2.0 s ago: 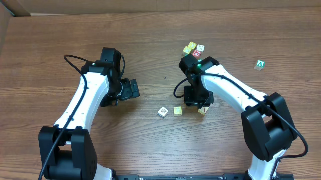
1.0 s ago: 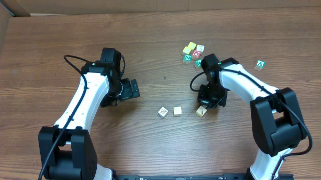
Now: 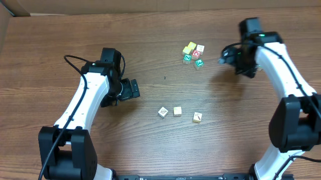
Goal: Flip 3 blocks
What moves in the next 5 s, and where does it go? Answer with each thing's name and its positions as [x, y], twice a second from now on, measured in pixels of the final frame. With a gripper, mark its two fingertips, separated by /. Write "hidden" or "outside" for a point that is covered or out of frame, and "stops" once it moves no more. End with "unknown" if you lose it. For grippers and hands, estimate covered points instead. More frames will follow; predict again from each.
green letter A block: [259, 65] [259, 65] [259, 65] [259, 65] [259, 66] [258, 66] [258, 66] [240, 81] [223, 96] [206, 109] [202, 111]
robot's right gripper: [222, 63]/[242, 72] [248, 52]/[267, 63] [252, 56]/[268, 64] [255, 56]/[268, 62] [256, 60]/[266, 64] [255, 62]/[265, 67] [255, 65]/[262, 68] [245, 73]/[252, 76] [222, 94]/[229, 96] [196, 106]/[204, 106] [190, 108]/[199, 107]

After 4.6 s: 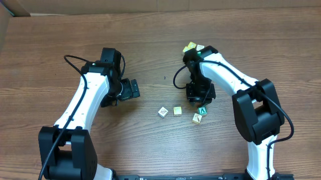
cream block with hammer drawing: [197, 118] [197, 119] [197, 119] [197, 119] [197, 119] [197, 119] hidden hidden [188, 114] stops
robot's right gripper: [194, 106]/[202, 106] [190, 105]/[199, 105] [207, 105]/[207, 105] [207, 114]/[207, 114] [201, 120]/[201, 120] [203, 122]/[203, 122] [204, 125]/[204, 125] [201, 124]/[201, 124] [193, 119]/[193, 119] [193, 115]/[194, 115] [209, 102]/[209, 102]

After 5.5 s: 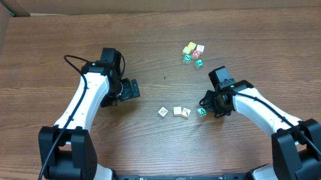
green letter A block: [202, 112] [199, 114] [196, 114] [196, 114] [195, 114] [195, 114] [195, 114] [193, 114] stops
robot's right gripper: [209, 108]/[209, 108] [205, 112]/[205, 112] [202, 113]/[202, 113] [198, 114]/[199, 115] [201, 110]/[202, 110] [206, 111]/[206, 111] [202, 114]/[202, 114] [200, 114]/[200, 114] [199, 113]/[199, 113] [198, 111]/[198, 112] [205, 104]/[206, 105]

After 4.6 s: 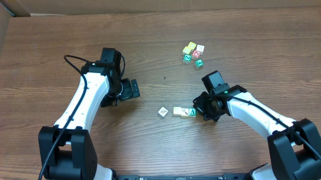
robot's left gripper: [114, 103]/[136, 96] [114, 103]/[136, 96] [118, 94]/[140, 86] [139, 103]/[139, 103] [151, 102]/[151, 102] [154, 109]/[154, 109] [155, 110]/[155, 110] [157, 115]/[157, 115] [153, 125]/[153, 125] [152, 115]/[152, 115] [157, 114]/[157, 114]
robot's right gripper: [198, 111]/[198, 112] [205, 94]/[210, 96] [213, 77]/[233, 88] stops

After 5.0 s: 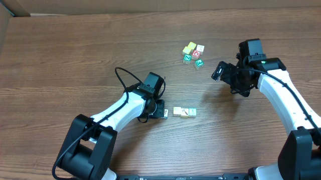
white block with oval drawing: [165, 114] [166, 114] [169, 115] [171, 115] [171, 115] hidden hidden hidden hidden hidden hidden
robot's left gripper: [157, 114]/[157, 114] [160, 114]/[160, 114] [161, 112]/[161, 112] [161, 113]/[161, 113] [161, 116]/[161, 116] [172, 125]/[172, 125] [170, 123]/[170, 123] [170, 120]/[170, 120] [170, 119]/[170, 119] [171, 117]/[171, 117] [161, 107]/[161, 107]

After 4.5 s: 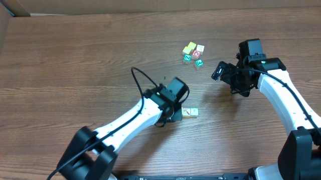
robot's left gripper: [171, 117]/[171, 117] [161, 107]/[161, 107] [156, 108]/[156, 108] [156, 109]/[156, 109] [156, 111]/[156, 111] [155, 110]/[156, 110] [150, 99]/[150, 99] [152, 113]/[152, 113] [158, 109]/[158, 109] [160, 112]/[160, 112] [161, 112]/[161, 112]
robot's right gripper: [213, 77]/[233, 88] [213, 77]/[233, 88] [214, 82]/[226, 88] [222, 113]/[222, 113] [219, 115]/[219, 115] [216, 113]/[216, 113] [226, 99]/[226, 99] [212, 112]/[212, 112] [210, 112]/[210, 112] [206, 113]/[206, 113] [204, 114]/[204, 114]

